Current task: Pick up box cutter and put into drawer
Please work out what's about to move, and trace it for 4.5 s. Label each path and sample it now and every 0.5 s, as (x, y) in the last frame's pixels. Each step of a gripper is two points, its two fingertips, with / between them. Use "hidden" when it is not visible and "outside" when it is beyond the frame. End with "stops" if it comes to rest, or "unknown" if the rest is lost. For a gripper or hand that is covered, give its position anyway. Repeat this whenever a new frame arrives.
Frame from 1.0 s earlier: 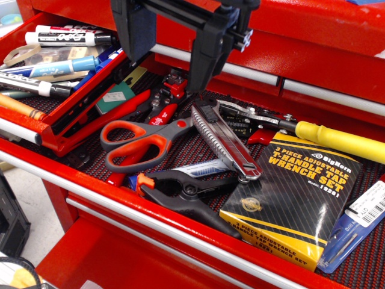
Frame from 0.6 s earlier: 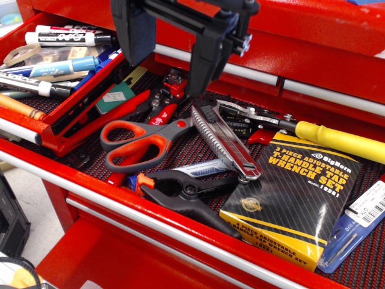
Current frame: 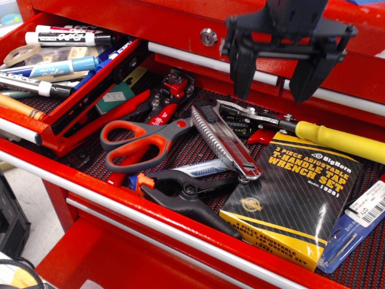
silver box cutter: (225, 139) (225, 139) (225, 139) (225, 139) (221, 151) (215, 135) (150, 73) (71, 38) (41, 46) (51, 93)
black robot gripper: (242, 99)/(298, 102) (219, 124)/(272, 127) (205, 134)/(256, 135) (195, 142)/(245, 141) (199, 155)/(239, 153) (193, 134)/(232, 132) (127, 71)/(173, 76) (50, 39)/(99, 54) (20, 46)/(65, 66) (29, 59)/(67, 64)

